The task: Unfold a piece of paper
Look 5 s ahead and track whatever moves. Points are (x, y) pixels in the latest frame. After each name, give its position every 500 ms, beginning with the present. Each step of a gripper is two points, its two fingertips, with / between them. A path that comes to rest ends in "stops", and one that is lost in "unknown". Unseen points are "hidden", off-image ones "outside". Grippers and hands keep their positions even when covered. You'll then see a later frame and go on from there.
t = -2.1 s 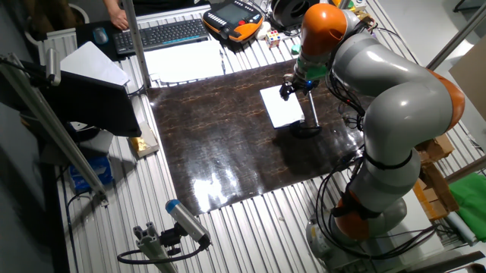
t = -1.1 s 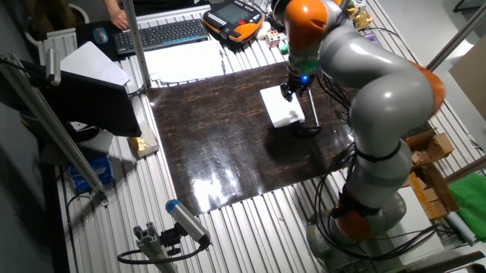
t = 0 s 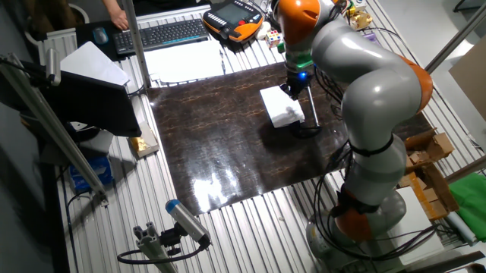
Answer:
gripper: (293, 98)/(294, 98) (293, 98)/(293, 98) (293, 98)/(293, 98) (293, 98)/(293, 98) (293, 98)/(293, 98) (294, 97)/(300, 96) (297, 102)/(307, 100) (293, 111)/(303, 109) stops

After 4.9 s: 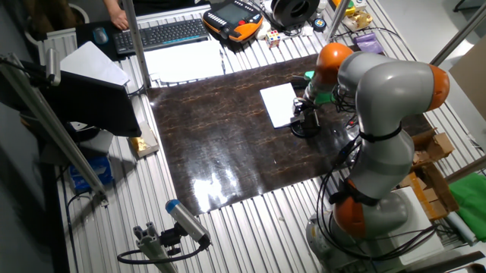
gripper: (294, 114)/(304, 113) (293, 114)/(302, 113) (292, 114)/(300, 113) (291, 112)/(297, 112) (292, 111)/(295, 110) (293, 108)/(293, 108) (287, 105)/(287, 105) (278, 104)/(278, 104) stops

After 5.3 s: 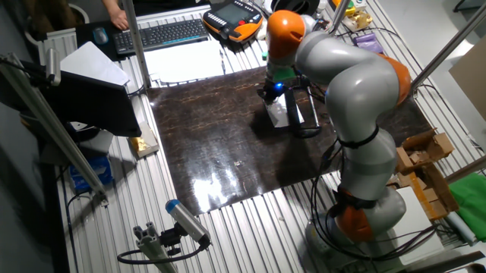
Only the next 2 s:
white sheet of paper: (282, 106) (279, 105) (276, 107) (267, 110) (267, 110)
gripper: (267, 103)/(267, 103) (257, 103)/(257, 103) (249, 107)/(254, 107) (245, 107)/(254, 107) (254, 104)/(256, 104)

